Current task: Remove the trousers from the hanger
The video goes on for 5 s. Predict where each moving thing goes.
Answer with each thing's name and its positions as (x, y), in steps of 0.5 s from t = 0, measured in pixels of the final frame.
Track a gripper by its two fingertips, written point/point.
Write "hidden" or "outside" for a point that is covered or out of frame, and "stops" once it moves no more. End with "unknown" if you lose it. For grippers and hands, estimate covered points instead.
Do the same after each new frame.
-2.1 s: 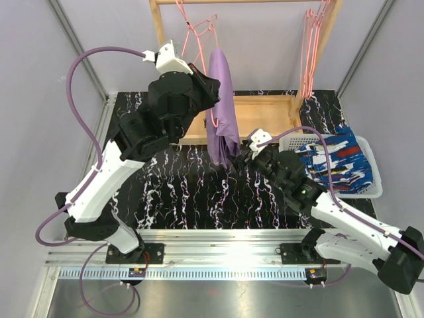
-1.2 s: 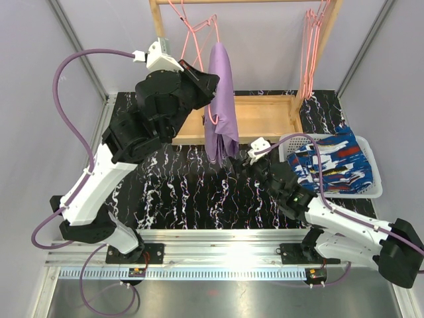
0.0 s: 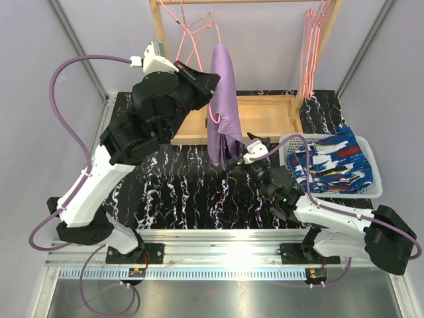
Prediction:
purple trousers: (224, 111) (226, 117) (223, 118) (227, 120) (235, 121) (237, 125) (242, 124) (253, 118) (289, 123) (315, 150) (301, 161)
pink hanger: (206, 62) (209, 68) (211, 66) (219, 73) (223, 76) (225, 84) (225, 96) (225, 112) (219, 117) (214, 118) (213, 119)
robot's left gripper: (217, 76)/(217, 76) (219, 84)/(219, 84) (222, 81)/(222, 81) (230, 89)/(230, 89) (231, 92)/(231, 92) (231, 108)/(231, 108) (226, 119)/(226, 119) (221, 129)/(221, 129) (217, 140)/(217, 140) (210, 139)/(210, 139) (209, 140)/(209, 140)
robot's right gripper: (224, 146)/(248, 133) (223, 126)/(249, 113) (218, 119)/(245, 103) (222, 118)/(236, 107) (234, 116)/(234, 116) (237, 110)/(237, 110) (251, 92)/(251, 92) (276, 69)/(276, 69) (331, 51)/(331, 51) (351, 103)/(351, 103) (325, 117)/(325, 117)

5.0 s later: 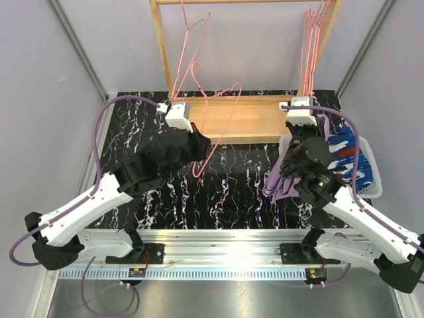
purple trousers: (299, 160) (326, 168) (351, 170) (344, 167) (327, 167) (325, 166) (323, 165) stops
pink hanger: (213, 119) (211, 119) (213, 118) (219, 116) (220, 117) (219, 116) (220, 111) (222, 108) (218, 96) (231, 56) (219, 49)
robot's left gripper: (209, 140)/(209, 140) (206, 140)/(206, 140) (207, 139)/(207, 139) (212, 139)/(212, 139) (211, 139)/(211, 139) (208, 139)/(208, 139) (209, 134)/(209, 134) (209, 133)/(209, 133) (207, 122)/(207, 122) (220, 86)/(220, 86) (210, 64)/(210, 64)
robot's right gripper: (324, 117)/(324, 117) (355, 126)/(355, 126) (390, 126)/(390, 126) (350, 130)/(350, 130) (325, 141)/(325, 141) (305, 141)/(323, 143) (312, 138)/(335, 146) (297, 157)/(317, 165) (324, 121)/(350, 131) (307, 144)/(330, 145) (294, 169)/(312, 162)

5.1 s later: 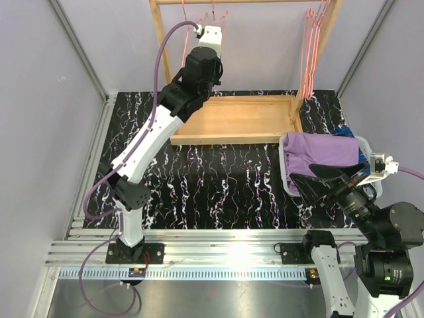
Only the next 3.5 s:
pink hanger: (217, 48) (207, 49) (203, 50) stops
robot's left gripper: (209, 66)/(209, 66) (202, 71)/(202, 71) (185, 69)/(203, 68) (138, 104)/(169, 103) (97, 158)/(128, 152) (84, 175)/(115, 168) (85, 177)/(115, 172) (97, 178)/(126, 176)
robot's right gripper: (293, 172)/(311, 164) (291, 175)/(309, 166) (296, 172)/(319, 168) (315, 164)/(344, 164) (329, 166)/(361, 169) (334, 180)/(367, 183) (332, 179)/(364, 182) (325, 178)/(356, 180)

